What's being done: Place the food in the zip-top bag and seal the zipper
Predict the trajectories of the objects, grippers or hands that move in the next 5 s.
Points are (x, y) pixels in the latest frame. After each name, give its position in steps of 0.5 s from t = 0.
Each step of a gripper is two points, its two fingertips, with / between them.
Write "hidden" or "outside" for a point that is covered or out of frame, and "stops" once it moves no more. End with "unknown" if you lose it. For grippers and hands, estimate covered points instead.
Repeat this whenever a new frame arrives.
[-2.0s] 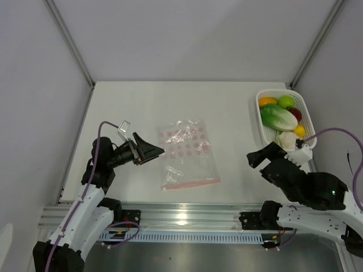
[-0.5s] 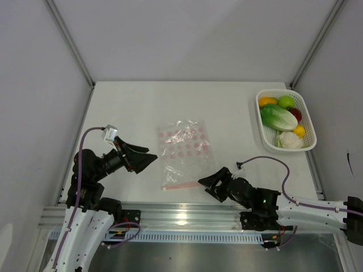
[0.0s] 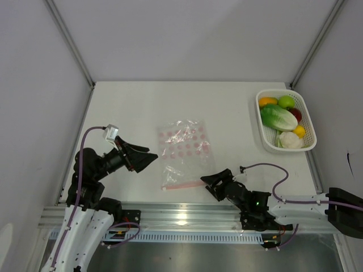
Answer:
clear zip-top bag with pink dots: (187, 154) (187, 154) (186, 152) (186, 149) (189, 147) (189, 148) (188, 148) (188, 148) (195, 146) (207, 147) (196, 140)
robot's left gripper: (149, 149)/(157, 154) (152, 150)/(159, 155) (162, 155)/(169, 161) (168, 159)/(176, 166) (180, 160)/(190, 168) (186, 160)/(195, 167) (190, 162)/(199, 169) (189, 162)/(200, 170) (200, 159)/(200, 159) (203, 152)/(203, 152) (191, 143)/(191, 143)
robot's right gripper: (202, 177)/(206, 185) (199, 175)/(203, 183) (200, 171)/(203, 176) (204, 170)/(204, 170) (206, 155)/(206, 155) (208, 160)/(208, 160) (208, 157)/(208, 157) (207, 156)/(207, 156) (207, 150)/(214, 157) (217, 156)/(225, 160) (228, 146)/(239, 150)

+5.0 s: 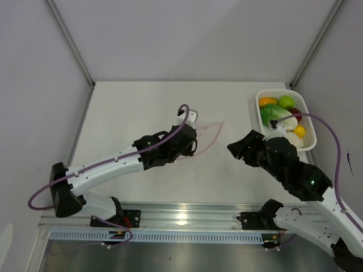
clear zip-top bag with pink dots: (196, 140) (197, 138) (198, 136) (196, 133) (196, 136) (196, 136) (196, 129) stops
white plastic basket: (286, 120) (286, 120) (286, 120) (286, 120) (286, 120) (286, 120) (286, 120) (286, 120) (286, 120) (282, 121) (279, 123)
white cauliflower: (289, 140) (289, 140) (289, 140) (289, 140) (289, 140) (289, 140) (289, 140) (289, 140) (289, 140) (284, 141) (279, 142)
robot's left gripper: (191, 143)/(191, 143) (192, 139)/(192, 139) (196, 139)/(196, 139) (187, 130)/(187, 130) (189, 136)/(189, 136) (194, 131)/(194, 131) (193, 123)/(193, 123) (197, 123)/(197, 123) (198, 127)/(198, 127) stops
robot's right gripper: (228, 146)/(239, 150) (208, 144)/(219, 147) (201, 145)/(210, 148) (218, 142)/(218, 142) (211, 146)/(214, 147) (206, 134)/(224, 135) (258, 119)/(280, 126) (270, 119)/(292, 117) (267, 119)/(285, 110) (267, 121)/(283, 112) (268, 120)/(275, 116)

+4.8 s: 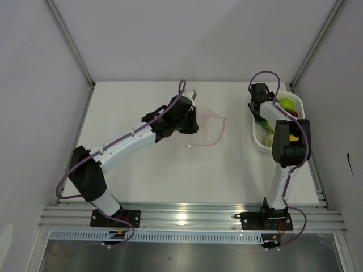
clear zip-top bag with pink dots: (197, 128) (199, 126) (200, 127) (205, 127) (208, 130) (210, 131) (209, 131) (209, 127) (210, 128) (212, 133) (211, 139)
green lettuce head: (273, 121) (272, 123) hidden (254, 108) (231, 121) (234, 122) (229, 133) (228, 141) (230, 148) (226, 161) (221, 169)
robot's left gripper: (197, 128)/(197, 128) (199, 127)/(199, 127) (200, 128)/(200, 128) (207, 126)/(207, 126) (214, 130)/(214, 130) (220, 130)/(220, 130) (220, 131)/(220, 131) (220, 129)/(220, 129) (214, 132)/(214, 132) (210, 139)/(210, 139) (210, 147)/(210, 147)
robot's right gripper: (266, 119)/(280, 112) (271, 119)/(275, 117) (276, 106)/(281, 106) (252, 112)/(255, 113) (232, 123)/(235, 123) (237, 126)/(239, 126) (236, 132)/(237, 133) (228, 148)/(230, 150) (232, 145)/(234, 146) (228, 160)/(231, 161) (223, 170)/(225, 171)

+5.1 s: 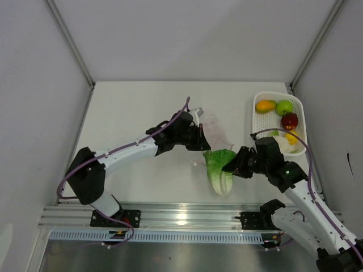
clear zip-top bag with pink dots: (211, 139) (208, 143) (204, 148) (201, 150) (204, 143) (202, 152) (200, 162) (198, 155) (188, 177) (190, 189) (191, 194)
green lettuce head: (221, 170) (227, 163) (232, 156) (234, 152) (241, 146) (238, 146) (235, 146) (236, 147) (221, 156) (216, 163) (215, 169)
robot's left gripper: (210, 149)/(210, 149) (214, 154)/(214, 154) (217, 163)/(217, 163) (225, 164)/(225, 164) (227, 165)/(227, 165) (228, 166)/(228, 166) (234, 171)/(234, 171) (229, 172)/(229, 172) (235, 171)/(235, 171) (224, 166)/(224, 166) (221, 165)/(221, 165)
robot's right gripper: (223, 169)/(226, 170) (229, 162)/(231, 164) (234, 154)/(235, 157) (236, 152)/(237, 155) (244, 146)/(244, 148) (241, 146)/(241, 148) (231, 145)/(232, 147) (239, 145)/(240, 147) (219, 150)/(220, 152) (217, 159)/(218, 161) (216, 166)/(223, 170)

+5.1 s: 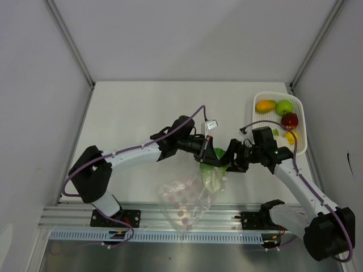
clear zip-top bag with pink dots: (191, 194) (185, 184) (185, 183) (185, 183) (184, 183) (185, 183) (185, 183) (183, 183) (208, 154) (210, 152) (209, 151)
green lettuce head: (214, 169) (211, 167) (212, 165) (212, 165) (212, 166) (212, 166) (212, 166) (211, 167) (212, 152) (209, 161) (208, 165)
robot's left gripper: (221, 165)/(221, 165) (217, 167)/(217, 167) (217, 165)/(217, 165) (217, 166)/(217, 166) (217, 165)/(217, 165) (217, 166)/(217, 166) (217, 166)/(217, 166) (217, 166)/(217, 166) (208, 152)/(208, 152) (204, 153)/(204, 153) (205, 144)/(205, 144)
robot's right gripper: (216, 165)/(224, 169) (230, 150)/(238, 155) (230, 172)/(234, 176) (229, 165)/(232, 169) (226, 163)/(229, 167) (227, 160)/(230, 164) (223, 163)/(226, 166) (220, 167)/(220, 167) (220, 135)/(220, 135) (221, 141)/(221, 141) (221, 134)/(221, 134)

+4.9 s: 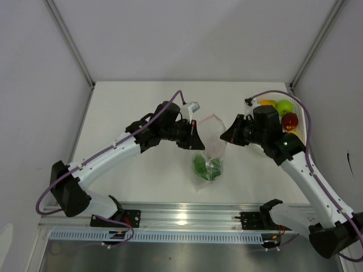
clear zip-top bag with pink dots: (209, 152) (206, 144) (202, 141) (199, 141) (202, 141) (205, 141) stops
green lettuce head: (208, 167) (208, 156) (196, 157) (185, 162) (194, 161) (199, 161) stops
robot's left gripper: (204, 147)/(204, 147) (197, 132)/(197, 132) (200, 146)/(200, 146) (197, 158)/(197, 158) (202, 135)/(202, 135) (203, 141)/(203, 141) (205, 139)/(205, 139) (206, 141)/(206, 141) (207, 143)/(207, 143) stops
robot's right gripper: (221, 136)/(221, 136) (227, 112)/(227, 112) (214, 136)/(214, 136) (218, 143)/(218, 143) (217, 122)/(217, 122) (215, 128)/(224, 129) (247, 104)/(267, 111) (267, 126)/(286, 137) (262, 138)/(283, 143) (264, 145)/(284, 147) (269, 149)/(285, 150)

